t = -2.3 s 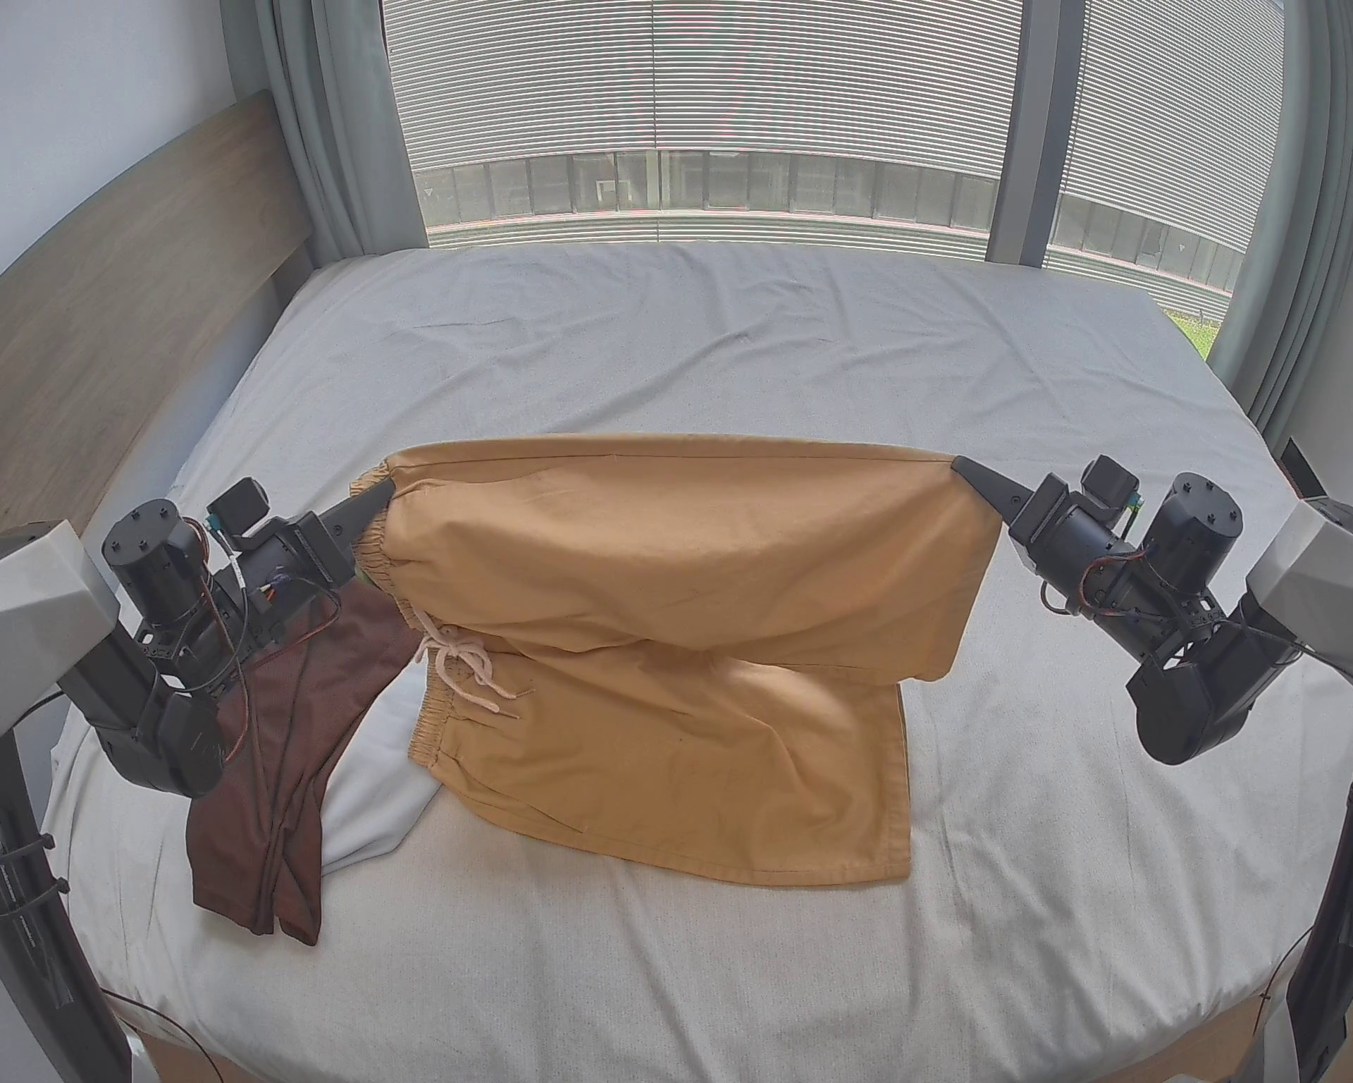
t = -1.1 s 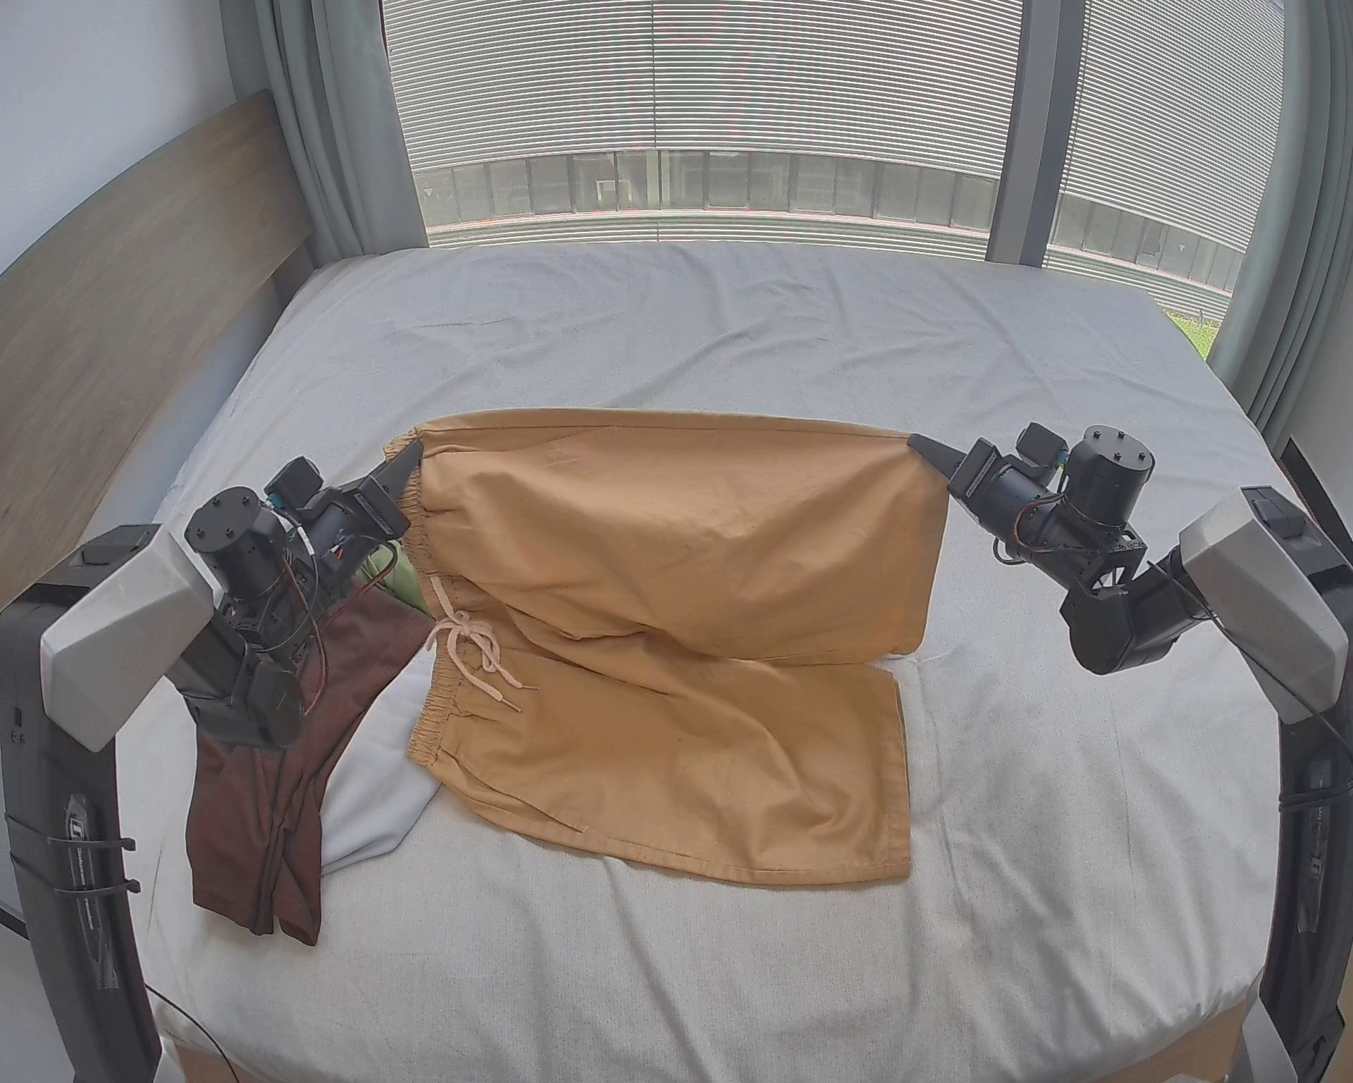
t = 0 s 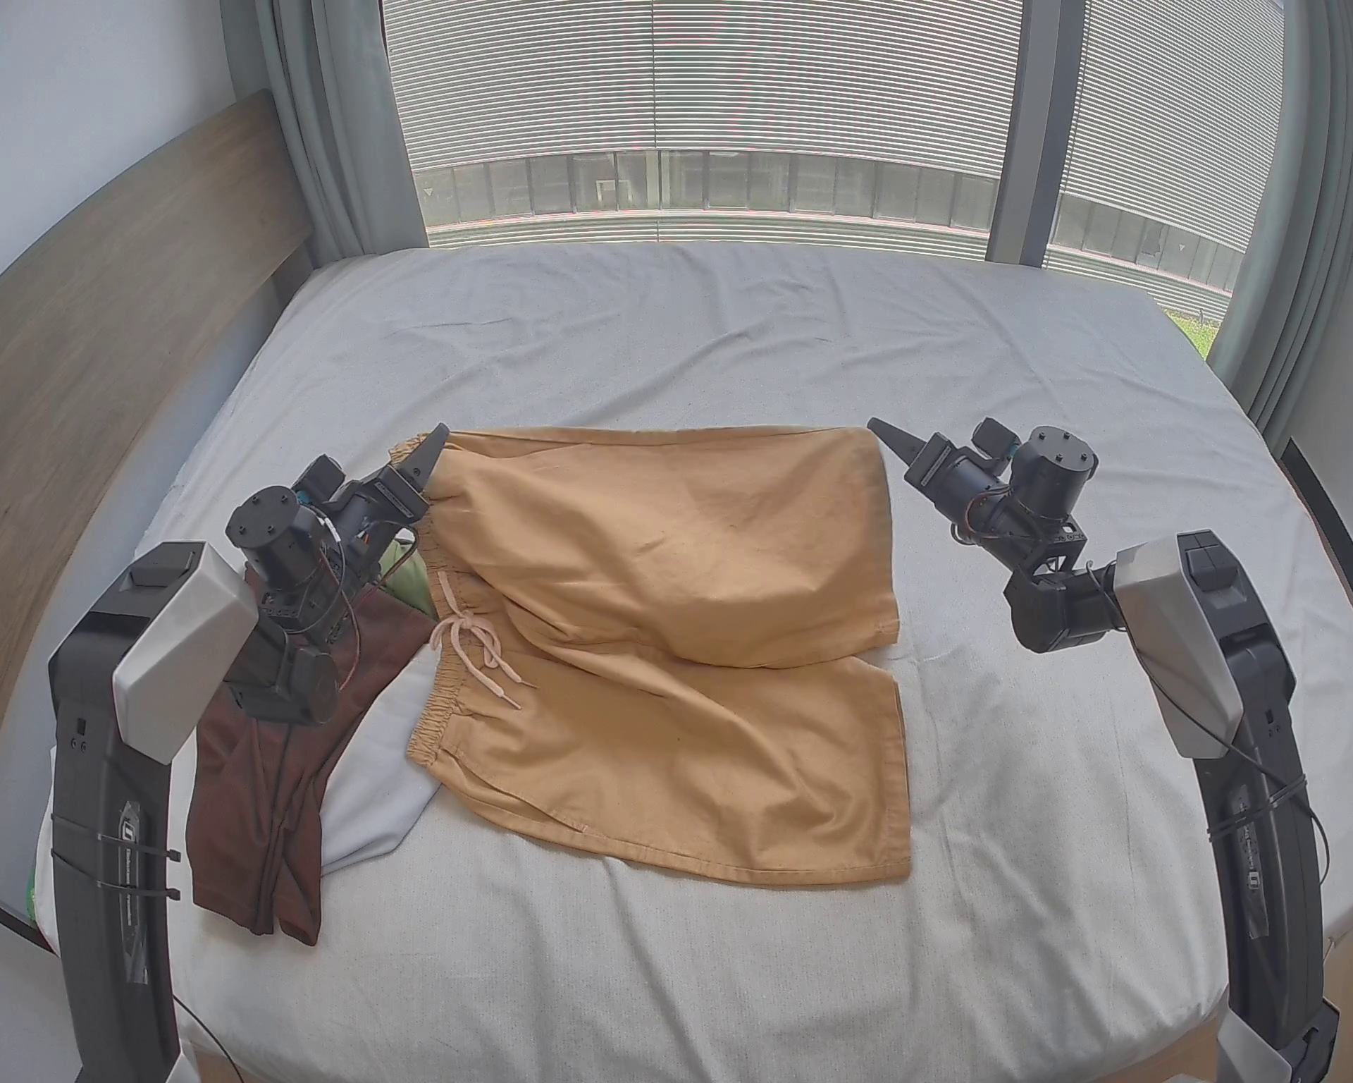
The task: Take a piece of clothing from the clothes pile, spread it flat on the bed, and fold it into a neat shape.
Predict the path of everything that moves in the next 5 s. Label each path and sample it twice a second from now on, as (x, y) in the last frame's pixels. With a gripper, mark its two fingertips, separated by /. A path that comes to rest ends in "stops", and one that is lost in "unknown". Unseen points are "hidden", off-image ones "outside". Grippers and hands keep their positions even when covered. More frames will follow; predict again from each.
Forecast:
tan drawstring shorts: (666, 647) (667, 665) (668, 679) stops
robot's left gripper: (411, 446)/(438, 431) (408, 474)/(457, 441) (389, 538)/(439, 497) (385, 597)/(436, 559) (388, 621)/(442, 590) (393, 629)/(446, 600) (392, 631)/(445, 602) (391, 645)/(444, 616) (382, 717)/(438, 691) (394, 751)/(450, 726) (405, 743)/(461, 721)
robot's right gripper: (875, 420)/(888, 431) (865, 424)/(906, 453) (865, 498)/(912, 524) (875, 588)/(923, 614) (856, 656)/(906, 680) (830, 641)/(875, 674) (840, 608)/(883, 641) (880, 595)/(920, 630) (891, 573)/(931, 607) (894, 562)/(935, 597) (894, 560)/(934, 594)

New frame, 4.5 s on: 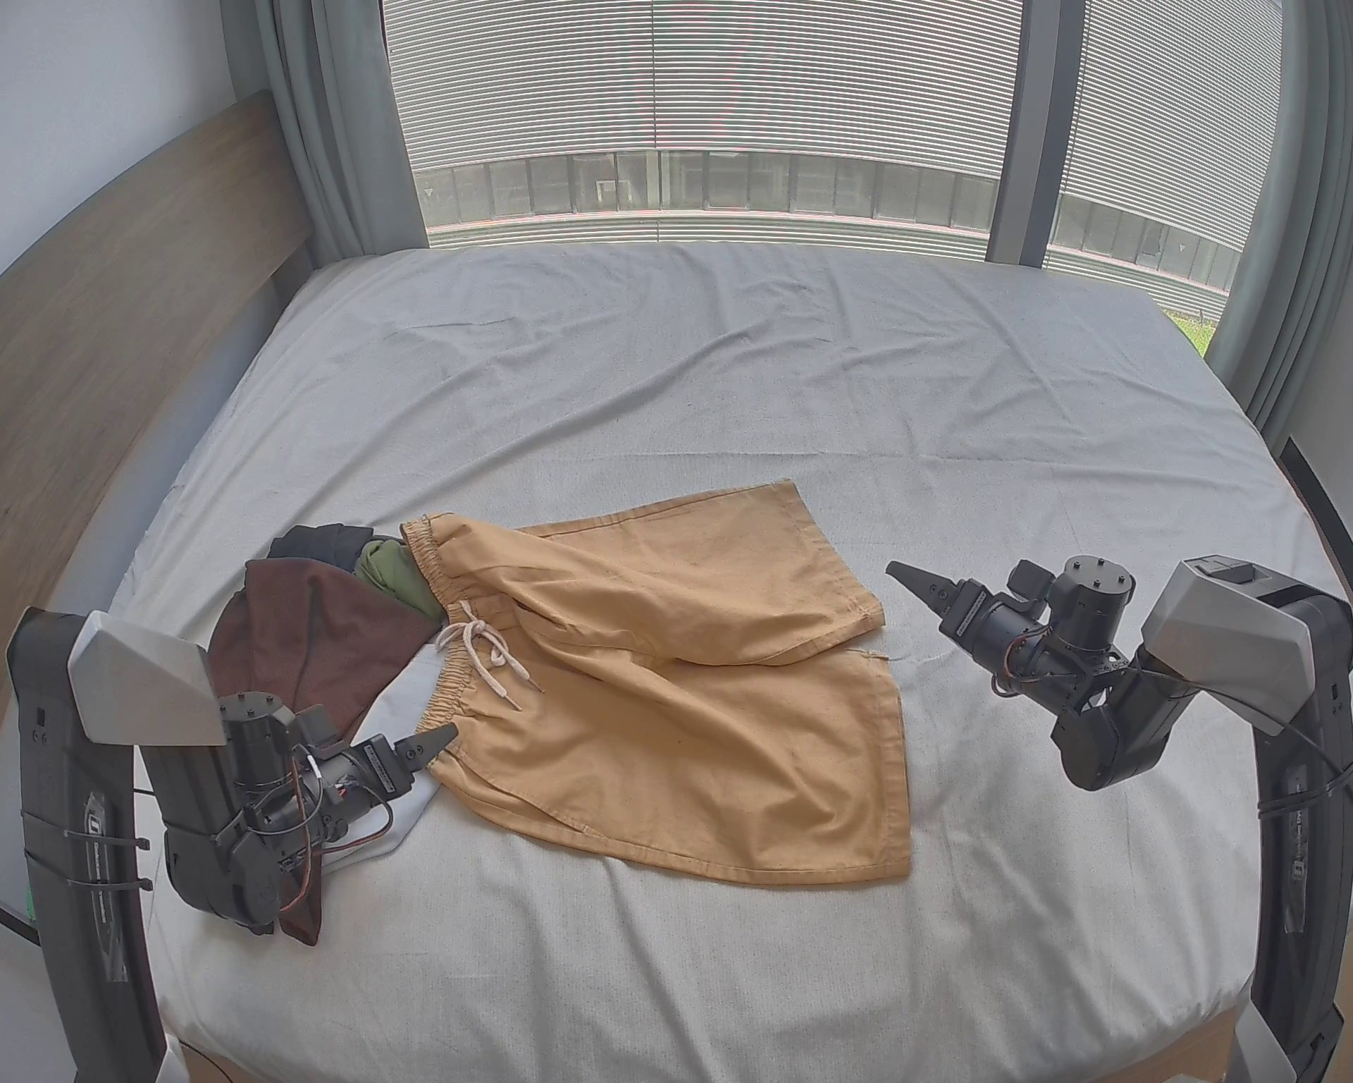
tan drawstring shorts: (668, 679) (668, 679) (668, 679) (668, 679) (668, 679) (668, 679) (668, 679) (668, 679) (668, 685) (670, 711) (673, 728)
robot's left gripper: (394, 751)/(450, 726) (405, 743)/(461, 721) (418, 747)/(468, 729) (437, 739)/(442, 737) (437, 740)/(442, 739) (436, 740)/(441, 739) (437, 740)/(442, 739) (437, 741)/(442, 740) (434, 757)/(439, 756) (423, 807)/(428, 805) (415, 845)/(420, 844)
robot's right gripper: (894, 562)/(935, 597) (894, 560)/(934, 594) (894, 558)/(935, 592) (871, 670)/(928, 677) (853, 806)/(916, 799) (846, 851)/(908, 841) (839, 856)/(896, 845) (875, 849)/(878, 849) (893, 855)/(896, 854) (923, 876)/(926, 875) (935, 904)/(939, 903)

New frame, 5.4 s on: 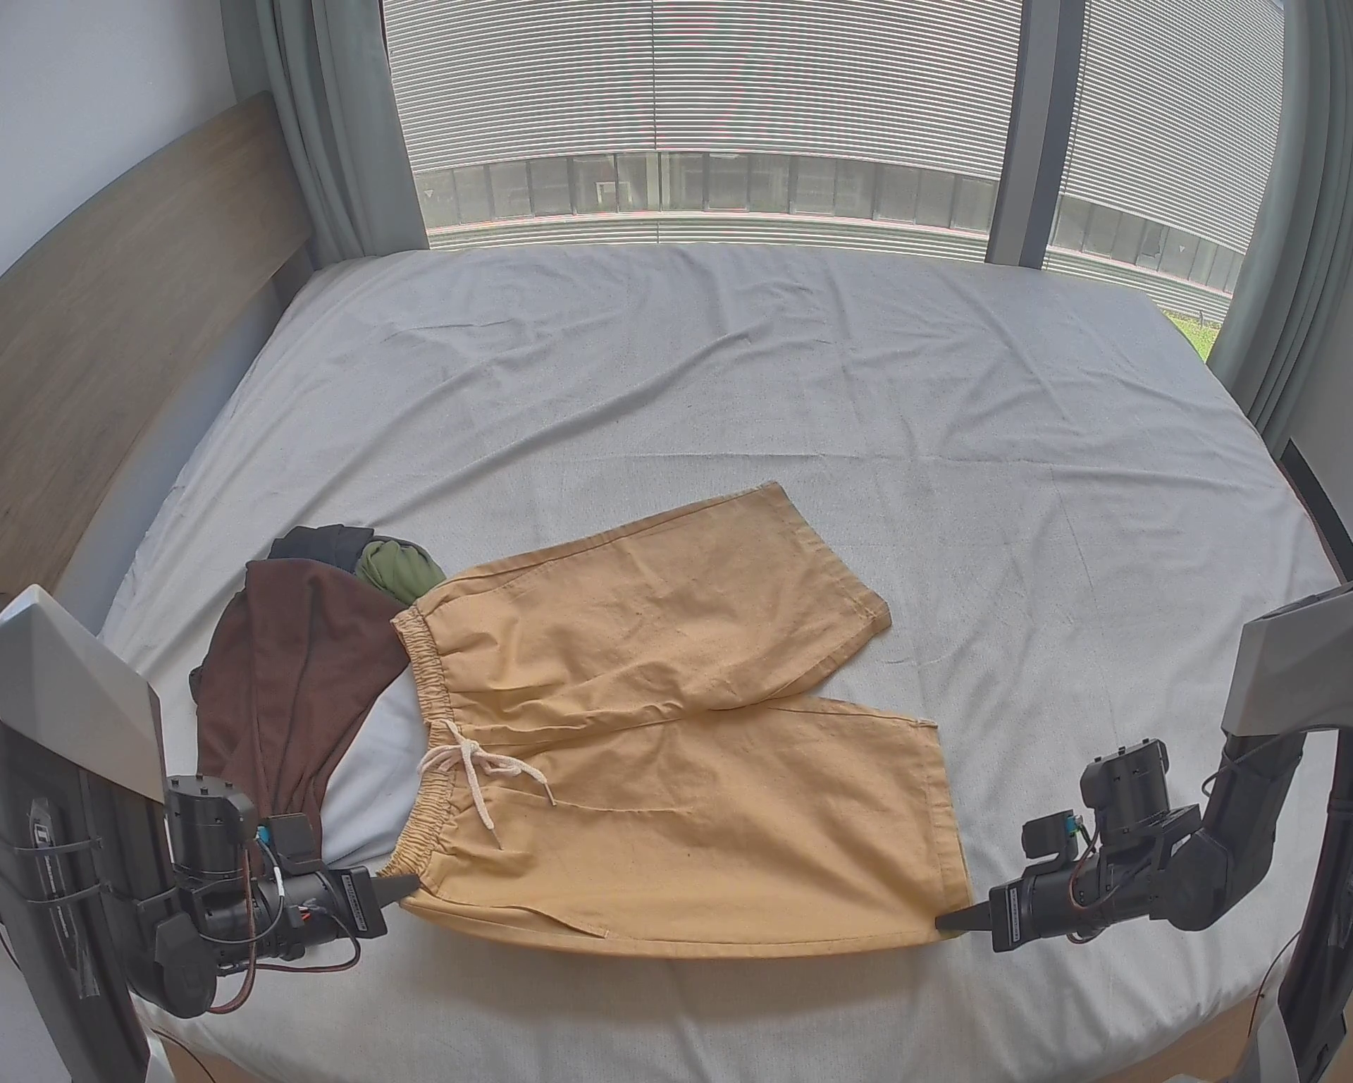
tan drawstring shorts: (674, 740) (672, 736) (666, 698) (665, 675) (668, 660) (670, 645) (676, 635) (670, 619) (663, 617) stops
robot's left gripper: (408, 879)/(413, 878) (410, 865)/(415, 865) (417, 771)/(421, 770) (422, 745)/(427, 743) (418, 734)/(422, 732) (409, 713)/(414, 710) (399, 680)/(403, 676) (390, 642)/(394, 638) (390, 629)/(394, 625) (388, 626)/(392, 621) (397, 620)/(400, 616)
robot's right gripper: (941, 916)/(944, 915) (935, 877)/(939, 876) (931, 775)/(934, 774) (928, 675)/(931, 675) (930, 636)/(933, 636) (932, 595)/(935, 596) (925, 544)/(928, 544) (903, 464)/(907, 465) (873, 473)/(877, 474) (852, 452)/(856, 453) (843, 457)/(846, 458)

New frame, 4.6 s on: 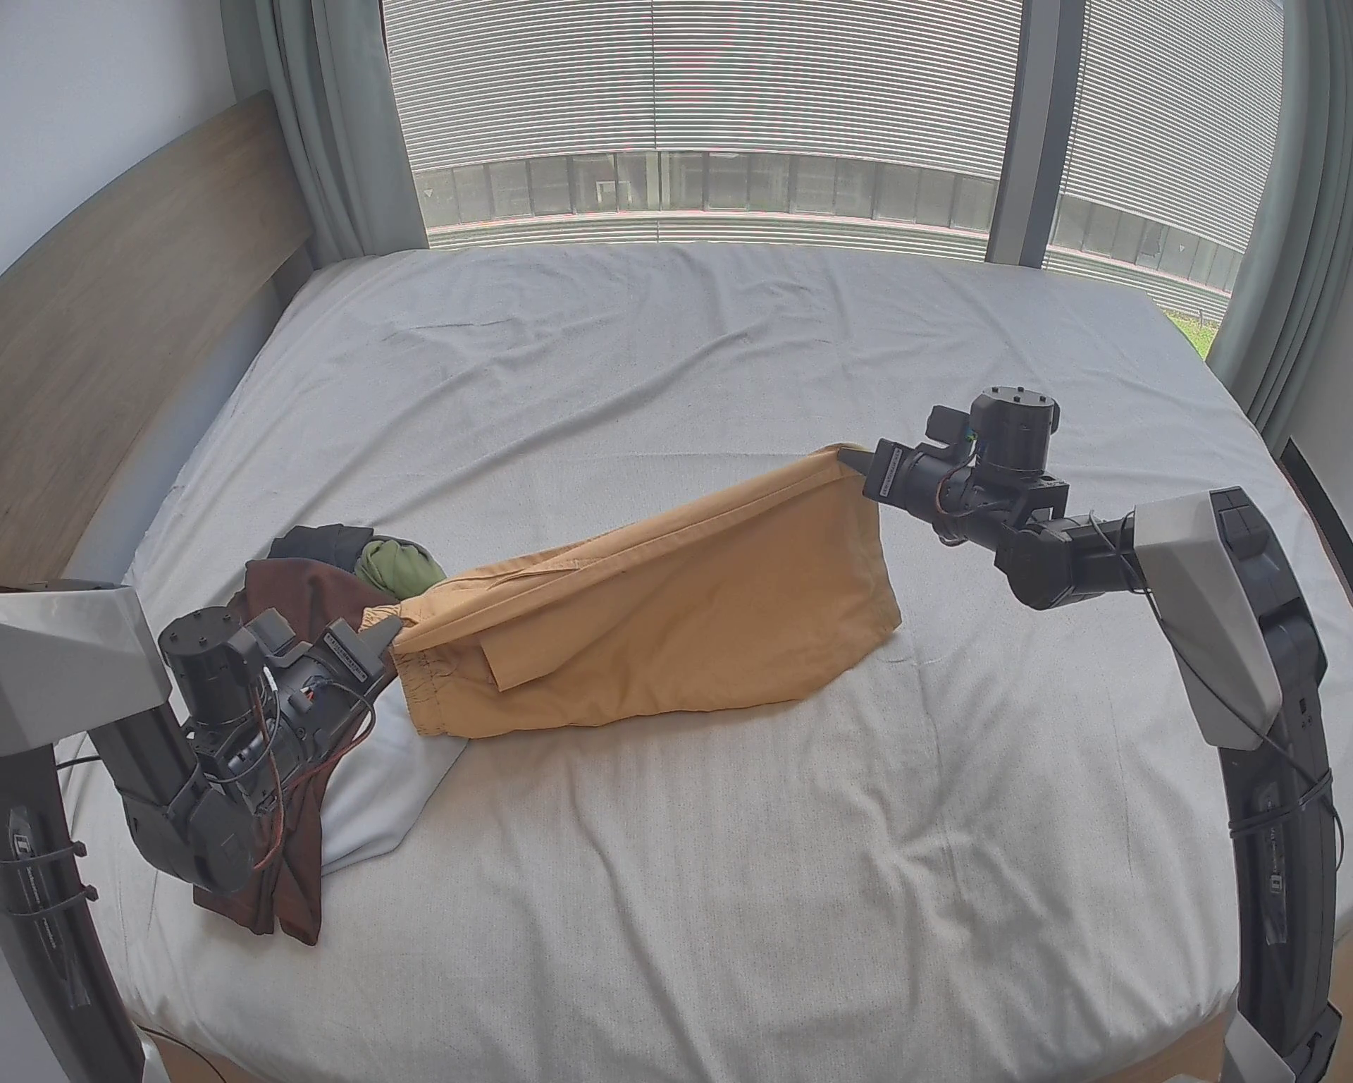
tan drawstring shorts: (662, 611) (652, 617) (642, 622) stops
robot's left gripper: (389, 625)/(393, 621) (396, 620)/(400, 616) (388, 621)/(396, 612) (349, 607)/(391, 551) (354, 606)/(397, 554) (378, 661)/(437, 637) (387, 677)/(452, 664) stops
robot's right gripper: (850, 448)/(853, 450) (840, 465)/(844, 466) (820, 508)/(849, 516) (812, 478)/(871, 503) (825, 455)/(890, 481) (836, 573)/(903, 586) (808, 637)/(873, 652) (787, 653)/(849, 675) (761, 661)/(824, 682) (730, 622)/(790, 650) (729, 624)/(783, 649)

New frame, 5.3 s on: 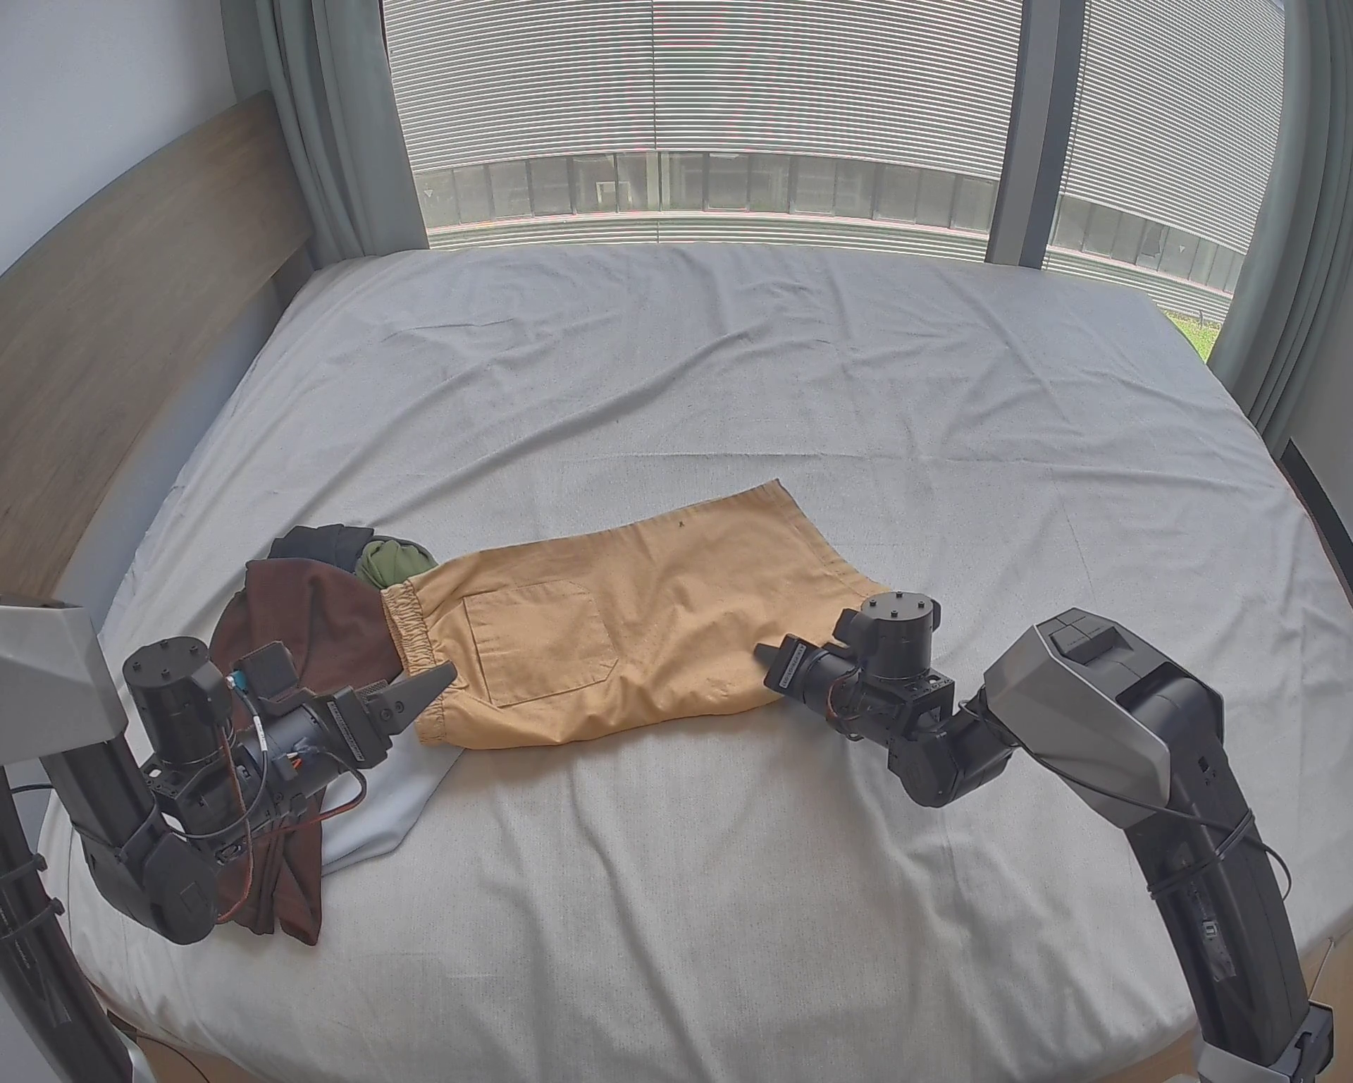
tan drawstring shorts: (636, 624) (653, 639) (676, 662) (707, 691) (737, 721) (757, 741) stops
robot's left gripper: (386, 683)/(450, 668) (387, 687)/(451, 672) (387, 689)/(451, 674) (387, 687)/(451, 673) (389, 690)/(453, 676) (391, 693)/(456, 679) (394, 699)/(459, 685) (417, 738)/(482, 724) (457, 781)/(522, 762) (475, 792)/(542, 771) (500, 806)/(568, 786)
robot's right gripper: (759, 643)/(763, 645) (781, 658)/(785, 659) (817, 705)/(821, 706) (854, 728)/(858, 729) (897, 775)/(902, 775) (916, 818)/(920, 818) (900, 844)/(933, 842) (834, 900)/(906, 874) (782, 812)/(849, 788) (796, 746)/(861, 729) (801, 731)/(866, 714)

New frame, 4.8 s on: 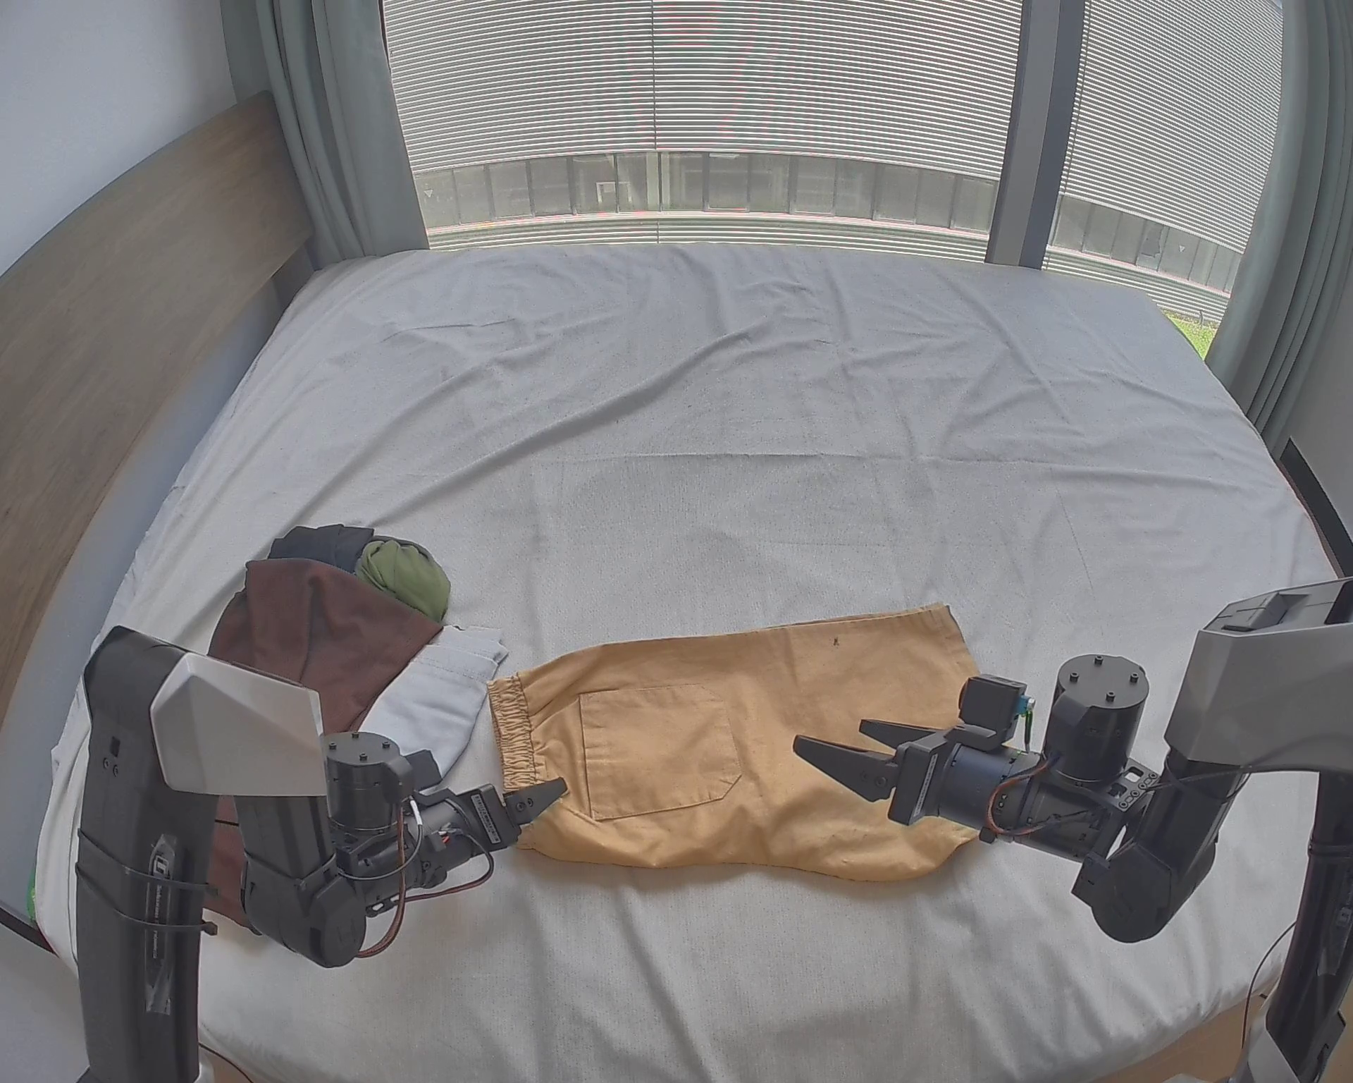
tan drawstring shorts: (761, 747) (761, 747) (761, 747) (763, 747) (729, 753) (684, 760) (661, 767) (681, 767) (719, 764) (757, 761) (765, 755)
robot's left gripper: (493, 801)/(560, 781) (522, 800)/(591, 781) (538, 774)/(601, 744) (562, 759)/(569, 755) (520, 758)/(528, 754) (468, 754)/(475, 750) (431, 760)/(438, 755) (497, 734)/(505, 730) (585, 706)/(593, 702) (667, 708)/(676, 704) (711, 689)/(721, 685)
robot's right gripper: (800, 736)/(865, 719) (800, 730)/(865, 713) (797, 735)/(862, 717) (796, 738)/(861, 720) (792, 751)/(857, 733) (789, 765)/(855, 746) (780, 774)/(846, 754) (781, 771)/(847, 751) (793, 749)/(859, 731) (828, 691)/(890, 684) (857, 649)/(915, 650)

